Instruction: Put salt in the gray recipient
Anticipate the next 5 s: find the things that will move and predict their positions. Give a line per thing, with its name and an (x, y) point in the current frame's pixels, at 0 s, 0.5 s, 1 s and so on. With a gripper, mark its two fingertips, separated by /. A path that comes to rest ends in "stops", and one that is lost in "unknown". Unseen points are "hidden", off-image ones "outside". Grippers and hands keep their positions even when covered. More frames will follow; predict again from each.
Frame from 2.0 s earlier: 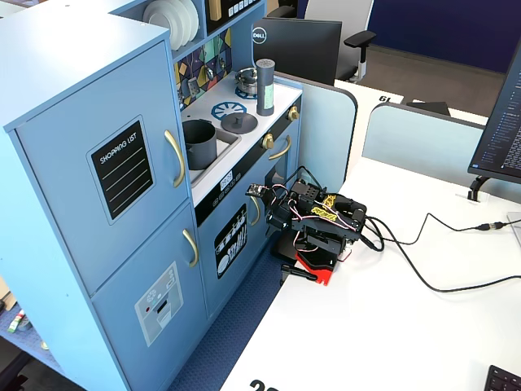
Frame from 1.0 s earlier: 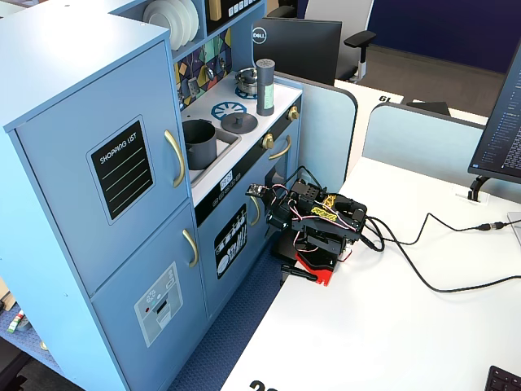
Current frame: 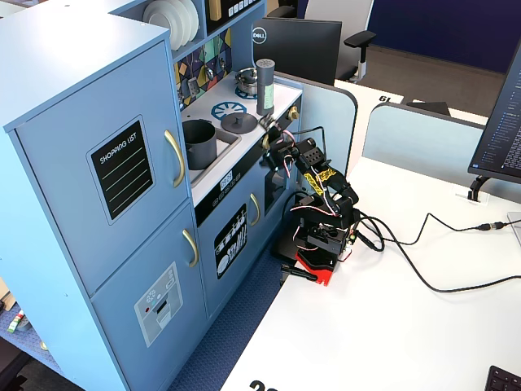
gray cylindrical salt shaker: (265, 87) (265, 87) (265, 87) (265, 87) (265, 87) (265, 87) (264, 86) (255, 78) (234, 65) (214, 74) (197, 86)
black robot gripper: (260, 164)/(263, 165) (267, 113)/(275, 115) (263, 96)/(282, 97) (255, 92)/(280, 92) (249, 88)/(275, 88) (245, 84)/(271, 85) (247, 81)/(269, 82) (240, 72)/(261, 76) (220, 57)/(241, 65) (201, 62)/(220, 75) (185, 71)/(201, 89)

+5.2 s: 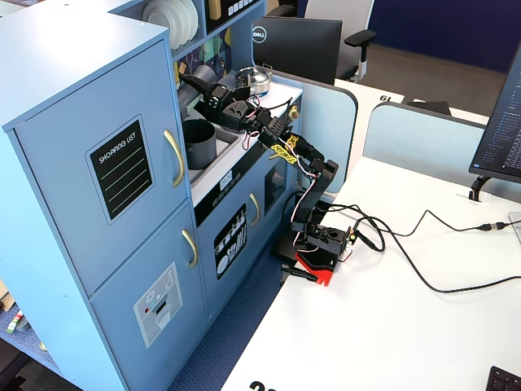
gray cylindrical salt shaker: (190, 91) (186, 97) (186, 103) (186, 107) (187, 103) (186, 108) (184, 108) (183, 102) (185, 97) (188, 93) (203, 91)
black robot gripper: (180, 76)/(194, 95) (179, 78)/(186, 106) (182, 88)/(181, 115) (185, 94)/(180, 119) (186, 88)/(181, 116) (184, 92)/(180, 120) (181, 93)/(178, 120) (179, 84)/(177, 114) (179, 78)/(180, 109) (179, 77)/(187, 103) (190, 82)/(207, 94)

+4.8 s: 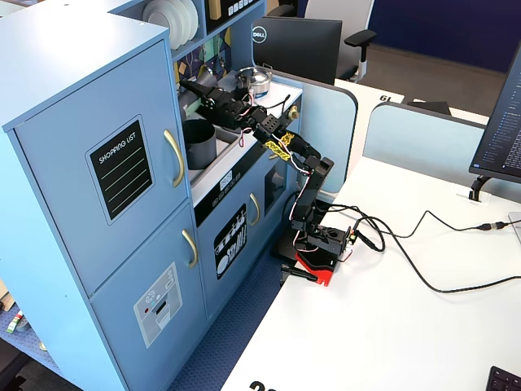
gray cylindrical salt shaker: (192, 93) (218, 88) (243, 72) (261, 66) (264, 77) (266, 83) stops
black robot gripper: (180, 82)/(195, 98) (204, 81)/(225, 89) (226, 67)/(249, 72) (246, 60)/(268, 64) (250, 71)/(271, 74) (252, 79)/(273, 81) (252, 82)/(274, 83) (252, 88)/(276, 87) (252, 95)/(278, 94) (266, 108)/(278, 108) (257, 182)/(263, 183)

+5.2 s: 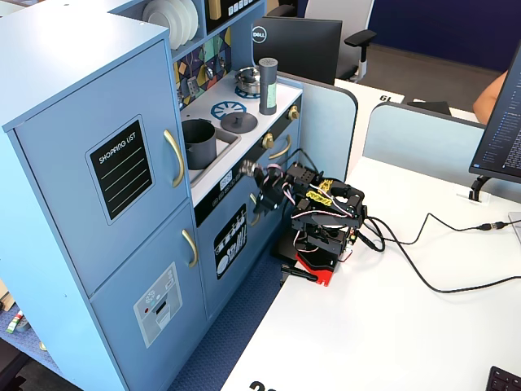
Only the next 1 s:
black robot gripper: (254, 212)/(257, 213) (267, 237)/(269, 238) (266, 233)/(269, 234)

